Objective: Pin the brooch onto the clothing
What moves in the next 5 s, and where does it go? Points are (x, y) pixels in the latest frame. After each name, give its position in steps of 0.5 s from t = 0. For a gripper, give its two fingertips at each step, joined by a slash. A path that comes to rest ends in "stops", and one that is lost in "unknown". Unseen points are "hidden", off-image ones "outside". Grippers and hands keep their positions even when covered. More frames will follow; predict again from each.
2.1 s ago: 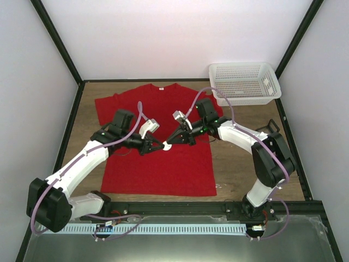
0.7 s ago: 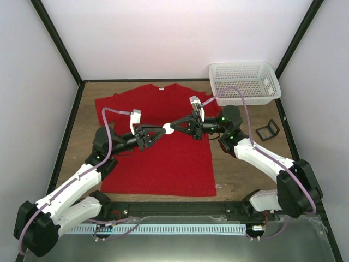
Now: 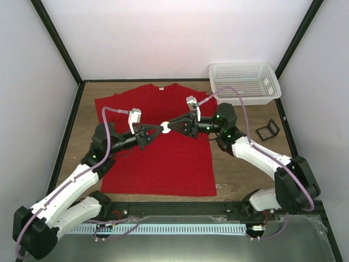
round pin brooch: (166, 127) (138, 113) hidden hidden hidden hidden hidden hidden (134, 105) (136, 103) (137, 104)
left gripper: (163, 127)/(163, 129) (137, 113)/(137, 115) (129, 109)/(129, 111) (127, 102)/(127, 104) (129, 102)/(129, 104) (131, 102)/(131, 105) (132, 104)/(132, 106) (133, 105)/(133, 107) (134, 104)/(134, 106) (135, 102)/(135, 104) (137, 103)/(137, 105)
right gripper: (168, 121)/(168, 126) (170, 98)/(160, 110) (155, 98)/(150, 103) (143, 108)/(141, 112) (144, 110)/(144, 115) (146, 112)/(147, 116) (146, 111)/(148, 115) (147, 110)/(149, 114) stops

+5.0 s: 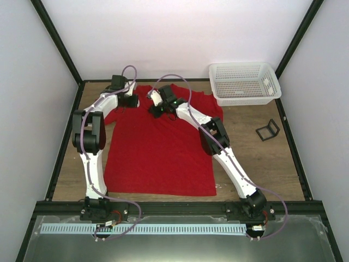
left gripper: (137, 103)/(137, 105) (140, 105)/(139, 107) (142, 107)/(141, 109) (145, 107)/(144, 109) (147, 107)/(146, 109) (148, 106)/(147, 108) (149, 107)/(147, 109) (149, 109)/(148, 111) (150, 109)/(149, 111) (149, 108)/(148, 110) (148, 107)/(147, 110)

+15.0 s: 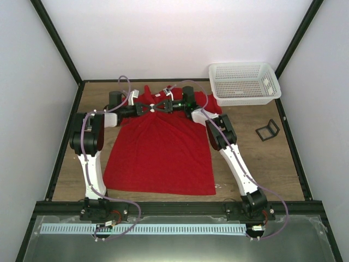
round pin brooch: (152, 108) (151, 107) (151, 109) (151, 111) hidden (159, 111) (159, 111) (148, 112) (148, 108) stops
left gripper: (152, 107)/(152, 109) (151, 106)/(151, 109) (151, 108)/(151, 110) (150, 110)/(150, 112) (161, 119)/(160, 121) (143, 108)/(142, 113) (139, 104)/(138, 107) (121, 104)/(120, 106) (130, 96)/(131, 99) (146, 87)/(147, 89) (142, 81)/(144, 84)
right gripper: (153, 107)/(153, 109) (152, 106)/(152, 108) (153, 107)/(153, 109) (157, 104)/(157, 106) (174, 99)/(172, 101) (185, 101)/(181, 106) (177, 98)/(175, 101) (177, 101)/(177, 104) (179, 97)/(178, 100) (178, 97)/(174, 101) (179, 134)/(174, 141)

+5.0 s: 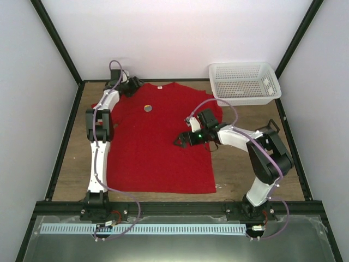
left gripper: (141, 81)/(143, 84) (137, 70)/(143, 74) (104, 91)/(118, 93) (81, 114)/(106, 123) (73, 119)/(101, 129) (75, 119)/(103, 128) (78, 119)/(105, 128) (80, 119)/(106, 127) (81, 118)/(107, 127) (82, 118)/(107, 127) (83, 116)/(108, 123)
right gripper: (179, 136)/(174, 144) (188, 151)/(182, 158) (214, 123)/(212, 134) (258, 110)/(230, 122) (262, 111)/(234, 121) (260, 112)/(232, 121) (258, 113)/(230, 122) (256, 113)/(228, 122) stops

